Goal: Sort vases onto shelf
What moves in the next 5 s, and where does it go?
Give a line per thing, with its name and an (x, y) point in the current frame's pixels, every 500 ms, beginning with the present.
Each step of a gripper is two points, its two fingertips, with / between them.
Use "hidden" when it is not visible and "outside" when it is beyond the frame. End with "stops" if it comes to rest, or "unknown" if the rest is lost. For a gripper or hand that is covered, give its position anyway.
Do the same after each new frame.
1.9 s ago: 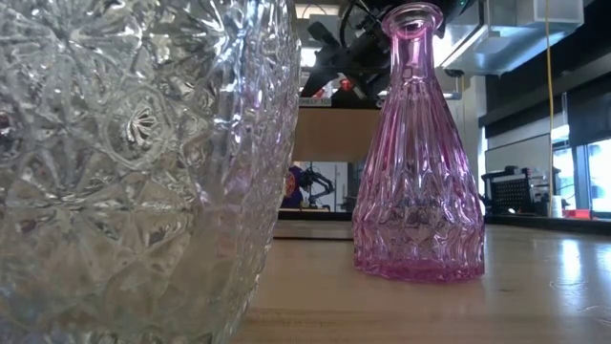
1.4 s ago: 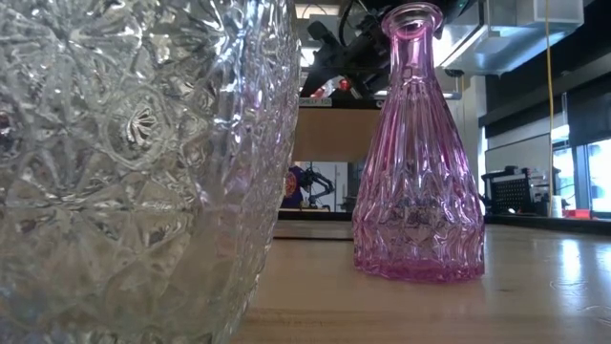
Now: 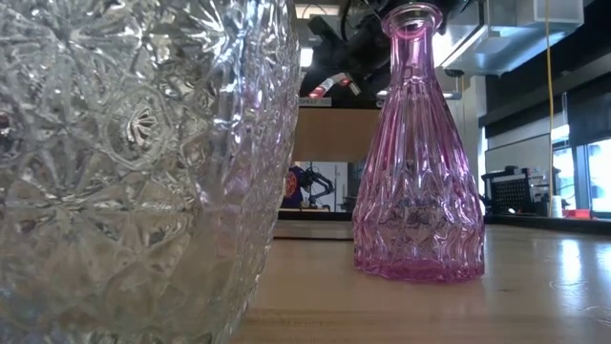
right gripper: (299, 97)/(362, 100) (299, 97)/(361, 100) (299, 97)/(361, 100) (298, 97)/(360, 100) (296, 97)/(358, 99) (297, 97)/(359, 100) (298, 97)/(360, 101) (298, 97)/(360, 101) (294, 98)/(345, 101) (289, 98)/(326, 100) (287, 97)/(315, 98)

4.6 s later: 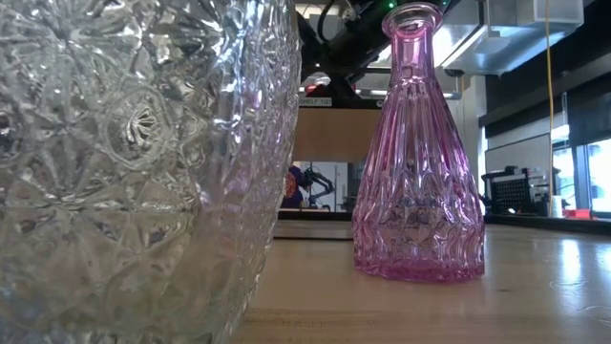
short pink glass vase: hidden hidden hidden hidden hidden (292, 93) (295, 93) (298, 93) (301, 93) stops
right gripper: (287, 97)/(317, 98) (287, 97)/(314, 98) (286, 96)/(312, 98) (287, 95)/(309, 98) (289, 94)/(307, 97) (291, 94)/(310, 98) (293, 95)/(312, 98) (294, 95)/(312, 98) (294, 96)/(312, 98) (297, 83)/(312, 93) (297, 84)/(313, 93)

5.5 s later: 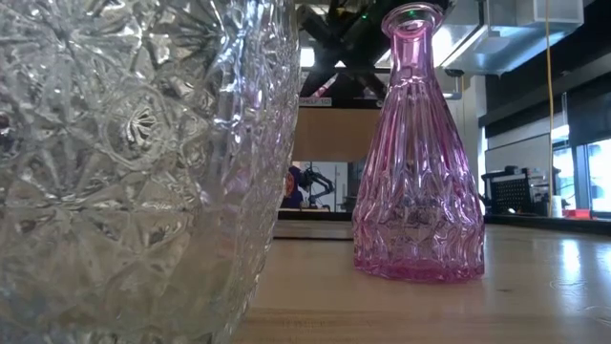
right gripper: (299, 97)/(318, 101) (300, 97)/(317, 102) (302, 97)/(316, 102) (301, 89)/(311, 94) (297, 67)/(303, 78) (297, 75)/(304, 85) (306, 90)/(315, 96) (320, 98)/(329, 103) (336, 91)/(345, 97) (354, 78)/(364, 82) (352, 67)/(361, 71)

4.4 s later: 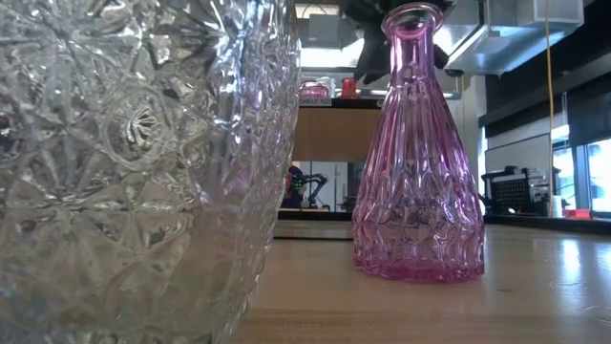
right gripper: (354, 80)/(365, 84) (352, 69)/(362, 73) (350, 58)/(359, 63) (347, 51)/(354, 56) (340, 57)/(346, 64) (334, 64)/(340, 69) (329, 72)/(336, 73) (325, 76)/(331, 78) (320, 80)/(326, 83) (317, 81)/(323, 85) (315, 81)/(321, 85)

